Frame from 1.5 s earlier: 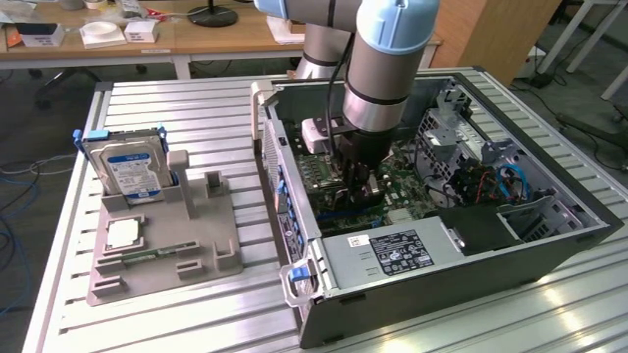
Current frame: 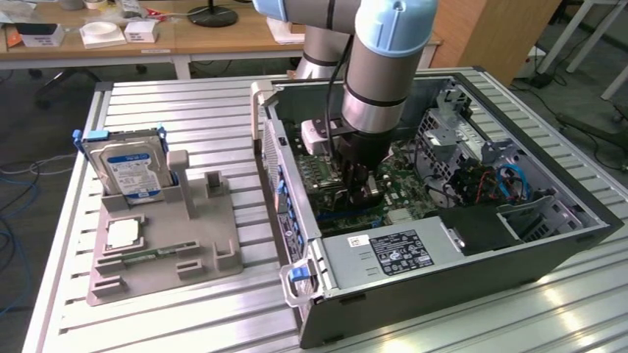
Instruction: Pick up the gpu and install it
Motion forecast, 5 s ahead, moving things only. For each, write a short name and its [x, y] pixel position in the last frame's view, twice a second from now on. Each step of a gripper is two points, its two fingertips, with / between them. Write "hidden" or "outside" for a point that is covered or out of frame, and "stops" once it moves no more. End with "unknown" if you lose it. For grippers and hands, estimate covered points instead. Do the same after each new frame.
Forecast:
gripper: [346, 199]/[350, 206] [346, 199]/[350, 206] [346, 199]/[350, 206] [346, 199]/[350, 206] [346, 199]/[349, 207] [345, 200]/[348, 208] [345, 200]/[348, 208] [345, 200]/[348, 208] [345, 195]/[350, 207] [347, 189]/[352, 201] [348, 185]/[354, 196]

